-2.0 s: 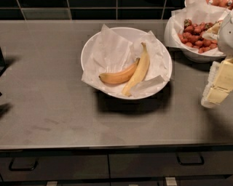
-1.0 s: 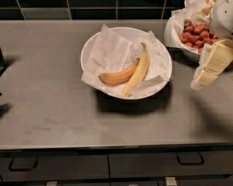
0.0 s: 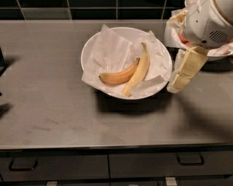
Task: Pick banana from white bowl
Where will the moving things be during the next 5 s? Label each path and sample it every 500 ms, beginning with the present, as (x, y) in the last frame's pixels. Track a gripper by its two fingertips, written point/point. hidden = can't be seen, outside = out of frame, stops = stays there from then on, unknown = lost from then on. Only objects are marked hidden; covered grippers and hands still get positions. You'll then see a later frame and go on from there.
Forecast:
robot gripper: (169, 23)/(172, 90) (160, 23)/(165, 90) (156, 23)/(160, 87) (153, 23)/(157, 82) (150, 24)/(154, 77) (148, 30)/(150, 72) (145, 26)/(147, 69) (141, 31)/(144, 69) (137, 36)/(142, 69) (135, 47)/(145, 77) (131, 50)/(149, 80)

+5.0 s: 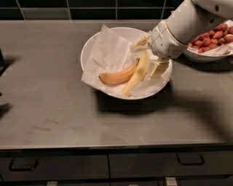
robot gripper: (131, 50)/(149, 80) (130, 55)/(149, 85) (128, 57)/(148, 86) (126, 56)/(146, 84) (124, 56)/(145, 82) (124, 61)/(147, 85) (124, 65)/(148, 87) (123, 68)/(146, 88) (122, 71)/(143, 91) (123, 70)/(144, 90) (123, 68)/(144, 89)

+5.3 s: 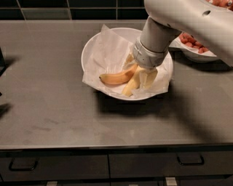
pale yellow banana: (139, 73) (139, 73) (139, 73) (139, 73) (139, 73) (139, 73) (139, 73) (139, 73) (139, 73) (142, 73) (147, 70)
white bowl with paper liner: (127, 64) (127, 64) (127, 64) (127, 64) (127, 64) (127, 64) (127, 64) (127, 64) (127, 64) (128, 64) (132, 63)
robot gripper: (124, 68)/(144, 89) (125, 67)/(142, 85) (127, 66)/(139, 82) (128, 73)/(141, 87) (127, 77)/(141, 89) (126, 79)/(139, 90) (125, 80)/(138, 90) (125, 82)/(137, 89) (125, 83)/(135, 89) (128, 79)/(137, 87) (134, 70)/(141, 83)

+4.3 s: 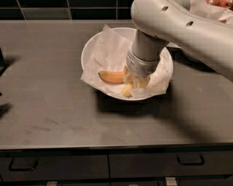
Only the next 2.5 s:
pale yellow banana: (140, 74) (146, 71) (151, 63) (153, 54) (149, 48) (154, 52)
orange-yellow banana: (120, 76) (124, 75) (125, 74) stops
white bowl with paper liner: (127, 64) (131, 63) stops
robot gripper: (126, 82)/(136, 88) (132, 73)/(139, 84) (135, 60)/(141, 75) (137, 46)/(142, 63) (140, 38)/(144, 55) (149, 39)/(150, 57)

